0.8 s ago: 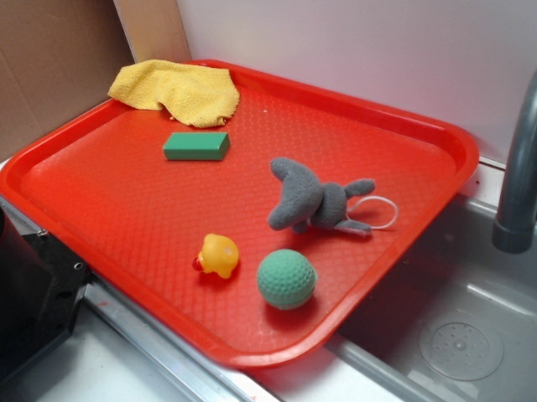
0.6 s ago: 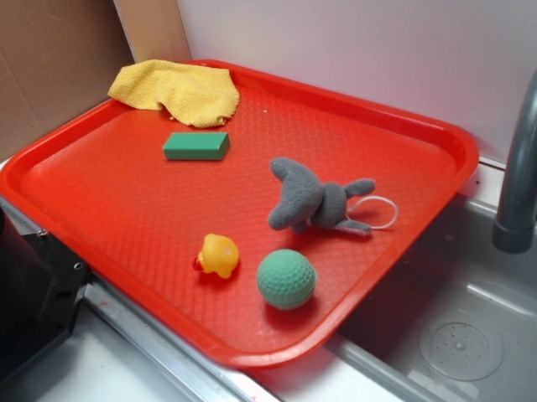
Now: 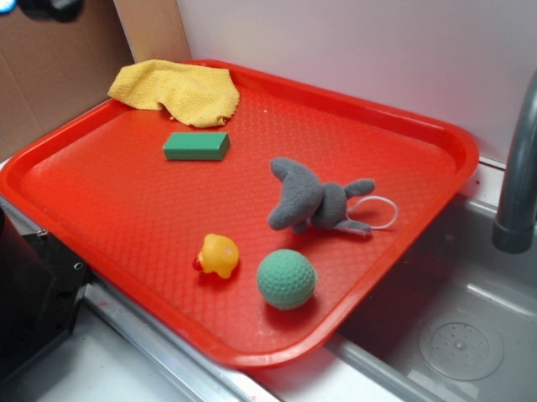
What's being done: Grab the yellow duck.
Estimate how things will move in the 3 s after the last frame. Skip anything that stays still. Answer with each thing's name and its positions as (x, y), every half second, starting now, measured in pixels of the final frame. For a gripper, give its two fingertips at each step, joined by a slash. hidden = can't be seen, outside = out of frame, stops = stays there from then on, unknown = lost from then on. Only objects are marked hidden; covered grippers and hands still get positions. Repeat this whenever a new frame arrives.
yellow rubber duck: (217, 255) (217, 255) (217, 255) (217, 255) (217, 255) (215, 255) (184, 210)
green dimpled ball: (286, 279) (286, 279) (286, 279) (286, 279) (287, 281) (280, 281) (284, 291)
robot's right gripper: (14, 9)/(64, 14) (90, 89)/(157, 79) (147, 165)/(220, 159) (179, 233)/(253, 230) (193, 263)/(265, 264) (209, 274)/(255, 275) (182, 219)/(219, 218)

